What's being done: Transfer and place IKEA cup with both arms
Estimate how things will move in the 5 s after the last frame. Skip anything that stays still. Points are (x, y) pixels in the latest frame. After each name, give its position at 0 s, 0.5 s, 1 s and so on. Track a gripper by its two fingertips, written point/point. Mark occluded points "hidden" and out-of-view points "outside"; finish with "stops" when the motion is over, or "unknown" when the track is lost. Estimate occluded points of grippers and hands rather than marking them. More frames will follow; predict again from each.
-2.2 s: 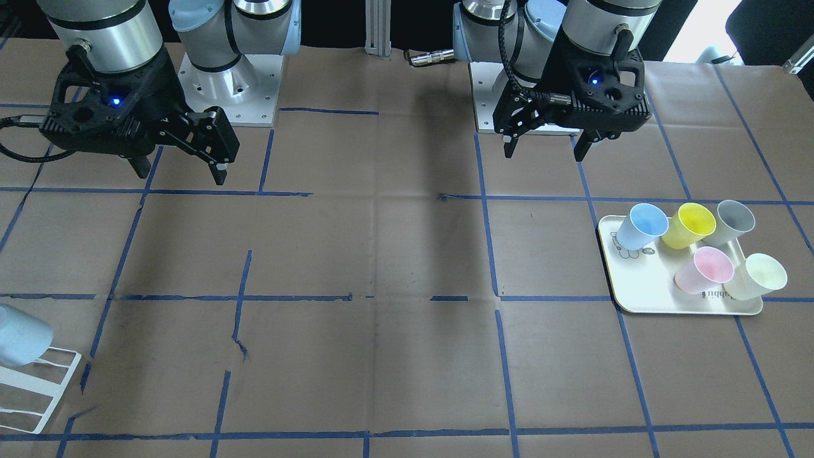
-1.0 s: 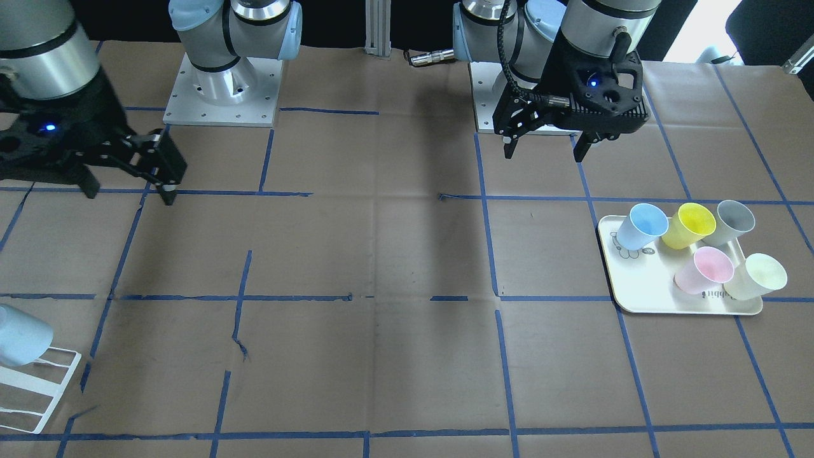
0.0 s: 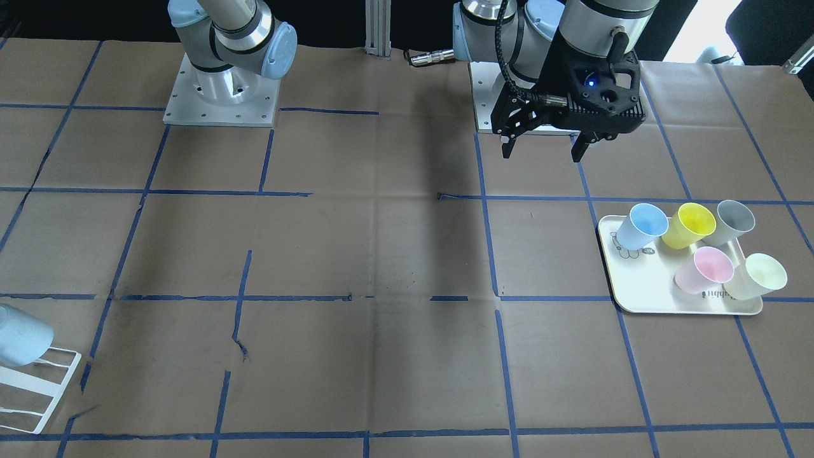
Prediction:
light blue cup: (18, 336) (18, 336) (18, 336) (18, 336) (18, 336) (17, 333) (10, 320) (3, 307) (68, 260) (152, 204) (236, 149)
robot's right gripper: outside outside (28, 309)/outside (35, 316)/outside (34, 325)/outside (27, 329)/outside (19, 327)/outside outside (20, 237)/outside (133, 179)/(107, 195) (229, 128)/(221, 157)

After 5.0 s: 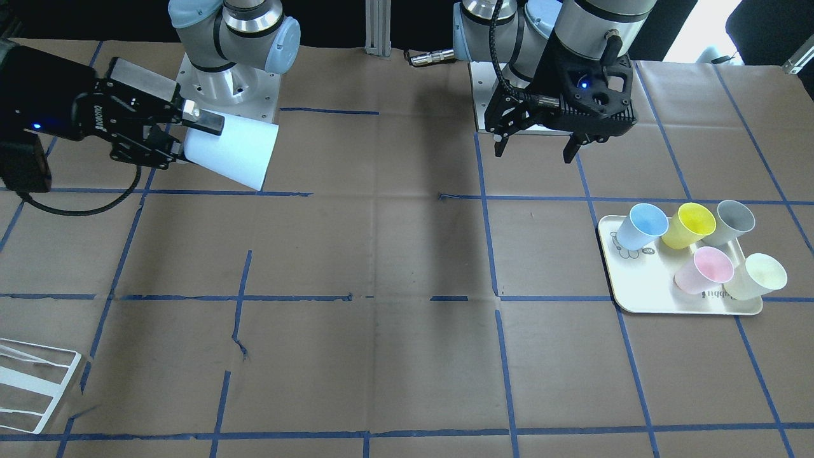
light blue cup: (233, 150) (306, 133) (316, 137) (324, 141) (328, 139) (334, 137) (337, 136) (337, 137) (337, 137) (338, 136) (397, 160)
robot's left gripper: (560, 160)/(499, 153) (508, 163)/(454, 145) (469, 161)/(433, 137) (417, 143)/(403, 109) (406, 152)/(400, 111) (381, 150)/(370, 100) (377, 148)/(364, 91) (367, 142)/(357, 106) (349, 120)/(348, 115) (349, 117)/(347, 112) (364, 132)/(363, 130)
robot's right gripper: (226, 129)/(217, 158) (296, 111)/(294, 145) (308, 122)/(308, 155) (312, 121)/(312, 154) (320, 117)/(319, 151) (325, 115)/(325, 150) (325, 115)/(324, 150) (325, 116)/(324, 150) (324, 116)/(324, 150) (312, 103)/(313, 154) (284, 117)/(281, 166)

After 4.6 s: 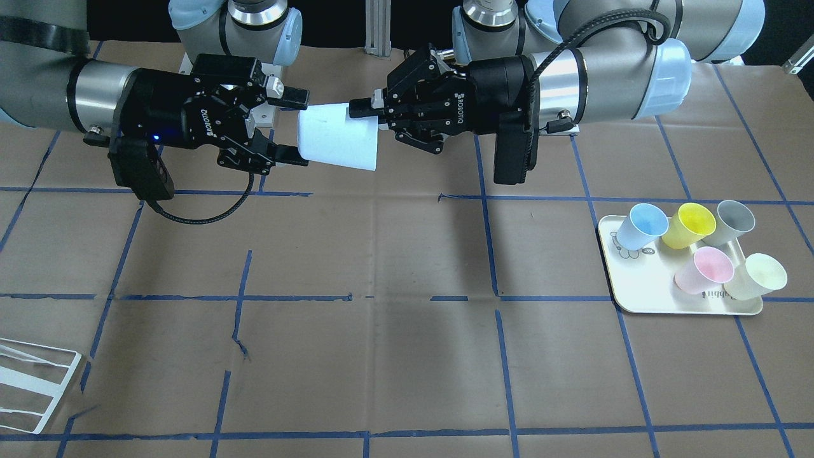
light blue cup: (338, 136) (419, 169) (500, 203) (575, 233) (631, 255) (657, 266) stops
robot's left gripper: (350, 117)/(348, 111) (375, 146)/(374, 144) (460, 204)/(459, 204) (559, 222)/(558, 222) (620, 254)/(619, 254) (644, 270)/(643, 270) (645, 270)/(644, 270) (646, 271)/(638, 271) (660, 270)/(631, 269) (642, 250)/(607, 247) (590, 186)/(551, 181)
robot's right gripper: (307, 104)/(309, 155) (273, 129)/(264, 174) (249, 180)/(215, 197) (268, 184)/(211, 186) (246, 199)/(184, 192) (230, 212)/(167, 203) (223, 208)/(159, 198) (226, 201)/(163, 190) stops

